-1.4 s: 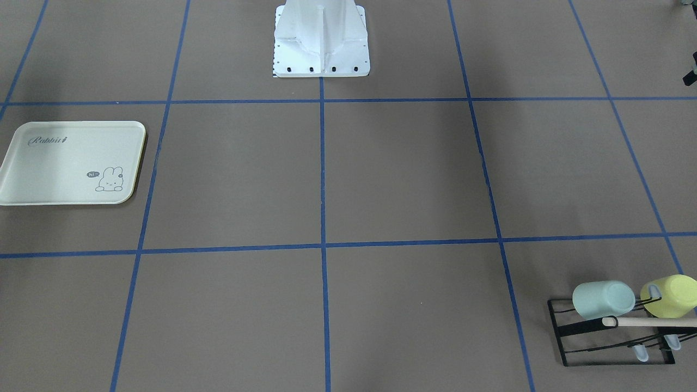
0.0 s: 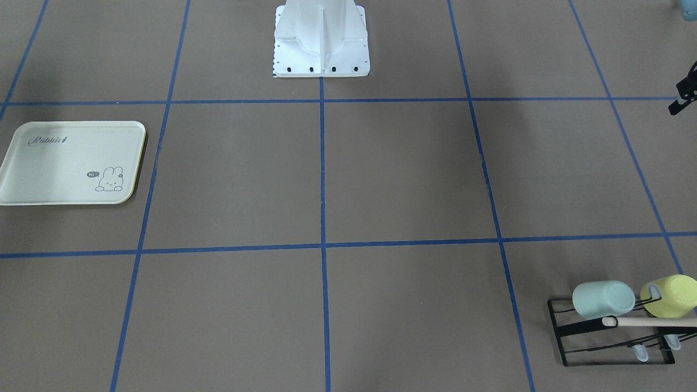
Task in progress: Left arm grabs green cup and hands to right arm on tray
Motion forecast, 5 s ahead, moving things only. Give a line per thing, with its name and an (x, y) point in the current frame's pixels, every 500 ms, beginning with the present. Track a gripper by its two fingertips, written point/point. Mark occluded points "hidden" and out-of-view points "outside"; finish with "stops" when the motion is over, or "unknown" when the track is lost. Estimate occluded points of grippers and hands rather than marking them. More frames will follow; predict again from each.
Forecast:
robot's left gripper: outside/(673, 112) (678, 154)/(635, 146) (647, 205)/(600, 200) (625, 230)/(579, 227) (622, 247)/(576, 245) (619, 271)/(573, 269) (626, 275)/(580, 274) (628, 279)/(582, 279) (635, 289)/(587, 290) (637, 293)/(590, 293) (634, 296)/(590, 297)

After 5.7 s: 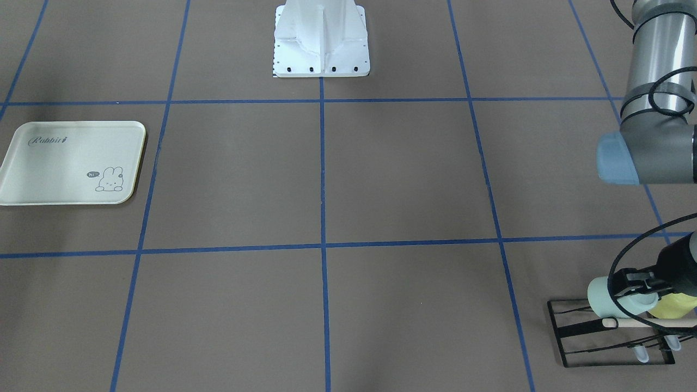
pale green cup: (622, 297) (557, 252) (492, 207) (426, 162) (371, 137) (315, 113) (292, 85) (309, 53) (319, 27) (322, 13) (320, 7)
robot's left gripper: (650, 293)/(614, 294) (653, 249)/(614, 251) (595, 185)/(558, 188) (451, 144)/(419, 150) (358, 116)/(330, 117) (323, 101)/(297, 99) (306, 78)/(284, 72) (326, 51)/(317, 41) (340, 20)/(341, 8) (339, 6)/outside outside
robot's right gripper: outside outside outside (25, 162)/outside (90, 162)/(52, 175) (139, 141)/(110, 154) (163, 115)/(139, 134) (183, 77)/(168, 105) (219, 38)/(217, 73) (239, 4)/(245, 43) outside/(265, 27)

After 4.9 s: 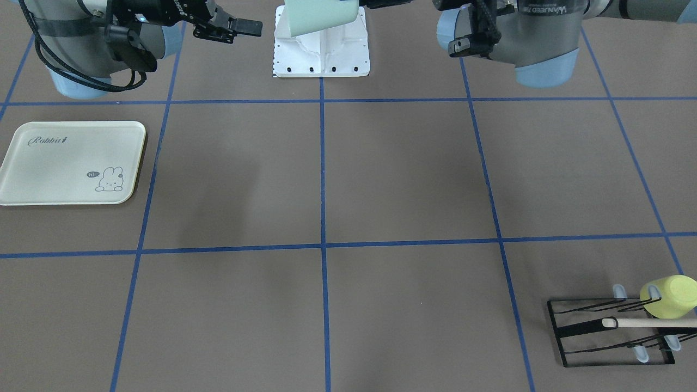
pale green cup: (321, 8) (316, 5) (311, 2) (305, 1) (299, 1) (298, 1) (297, 1) (298, 1) (301, 0) (266, 25) (228, 52)
robot's left gripper: (335, 0)/outside outside outside outside outside outside outside outside outside outside (332, 14)/outside
robot's right gripper: outside/(262, 29) outside/(270, 25) outside/(276, 21) outside/(281, 19) outside/(285, 12) outside/(290, 4) outside/(292, 0) outside outside outside (256, 28)/(256, 29)

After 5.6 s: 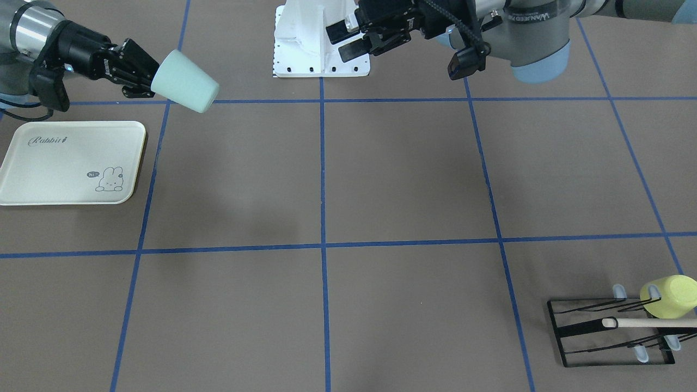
pale green cup: (185, 82) (127, 113) (69, 145) (41, 160) (46, 159) (50, 157) (55, 154) (60, 149) stops
robot's left gripper: (339, 55)/(329, 36) (341, 82)/(325, 69) (343, 93)/(320, 85) (351, 98)/(327, 93) (364, 106)/(341, 103) (370, 112)/(345, 110) (370, 110)/(344, 107) stops
robot's right gripper: (184, 92)/(184, 93) (96, 136)/(95, 137) (46, 151)/(46, 151) (13, 170)/(12, 170) (6, 173)/(4, 173) (35, 161)/(33, 162) (48, 149)/(46, 149) (55, 144)/(53, 144) (54, 144)/(53, 144) (50, 144)/(49, 144) (48, 144)/(46, 144)

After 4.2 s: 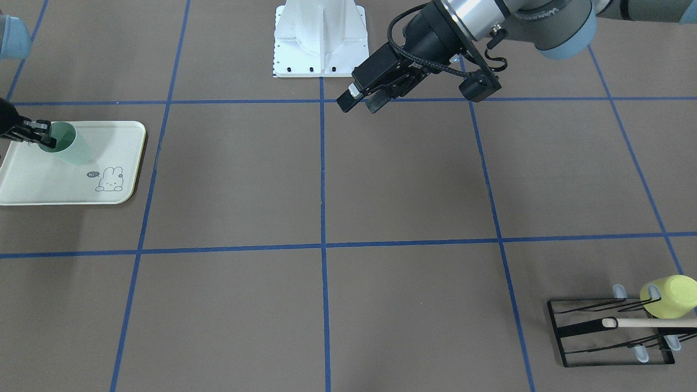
robot's left gripper: (368, 109)/(342, 107) (366, 109)/(340, 107) (366, 109)/(340, 107) (366, 109)/(339, 106) (365, 109)/(339, 106) (365, 108)/(339, 106) (365, 108)/(339, 106) (363, 109)/(336, 107) (379, 125)/(351, 125) (467, 168)/(432, 169) (600, 191)/(557, 189)
robot's right gripper: (53, 144)/(52, 144) (49, 144)/(48, 144) (47, 145)/(45, 145) (46, 145)/(44, 145) (45, 145)/(44, 145) (44, 146)/(43, 146) (49, 147)/(34, 147) (38, 147)/outside outside outside outside

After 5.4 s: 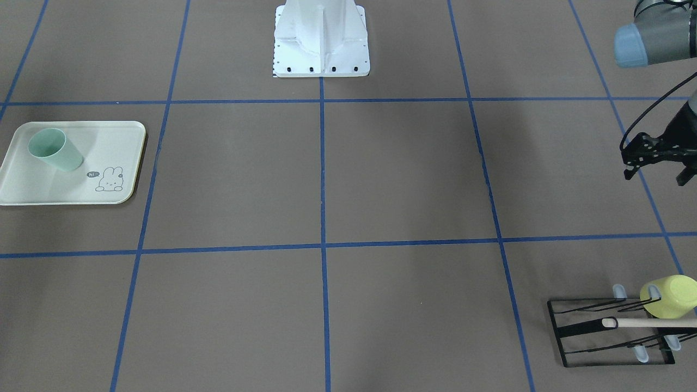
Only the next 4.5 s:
robot's left gripper: (677, 183)/(628, 177) outside/(676, 157) outside/(686, 137) outside/(694, 134) outside outside outside outside outside outside

